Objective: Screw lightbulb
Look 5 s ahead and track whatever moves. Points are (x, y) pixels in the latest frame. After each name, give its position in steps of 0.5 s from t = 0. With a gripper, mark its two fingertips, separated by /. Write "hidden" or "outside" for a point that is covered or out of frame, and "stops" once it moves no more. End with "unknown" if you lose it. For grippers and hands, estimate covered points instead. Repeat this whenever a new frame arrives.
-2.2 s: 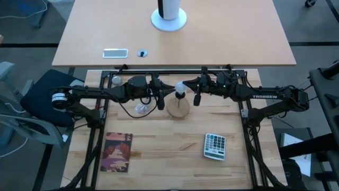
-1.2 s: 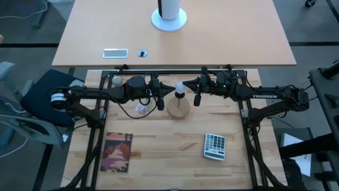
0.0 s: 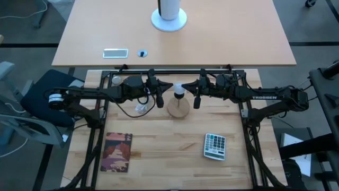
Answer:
robot's left gripper: (173, 85)/(173, 85) (175, 91)/(175, 91) (175, 90)/(175, 90) (175, 90)/(175, 90) (175, 90)/(175, 90) (178, 92)/(178, 92) (178, 91)/(178, 91) (177, 91)/(177, 91) (177, 90)/(177, 90) stops

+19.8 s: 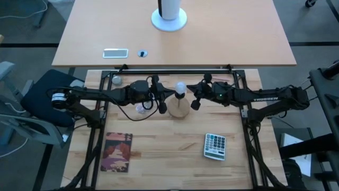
robot's left gripper: (175, 91)/(175, 91) (174, 88)/(174, 88) (172, 90)/(172, 90) (175, 98)/(175, 98) (174, 91)/(174, 91) (174, 91)/(174, 91) (174, 90)/(174, 90) (174, 89)/(174, 89) stops
robot's right gripper: (186, 86)/(186, 86) (185, 91)/(185, 91) (188, 89)/(188, 89) (188, 88)/(188, 88) (186, 94)/(186, 94) (185, 90)/(185, 90) (186, 87)/(186, 87) (187, 85)/(187, 85) (186, 87)/(186, 87) (186, 85)/(186, 85) (185, 89)/(185, 89)

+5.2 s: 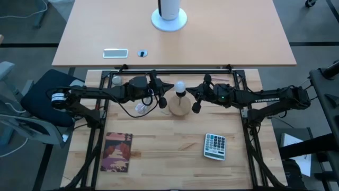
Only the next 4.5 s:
robot's right gripper: (185, 89)/(185, 89) (186, 88)/(186, 88) (186, 87)/(186, 87) (186, 86)/(186, 86) (186, 86)/(186, 86) (186, 86)/(186, 86) (186, 86)/(186, 86) (186, 87)/(186, 87) (188, 85)/(188, 85) (186, 81)/(186, 81)

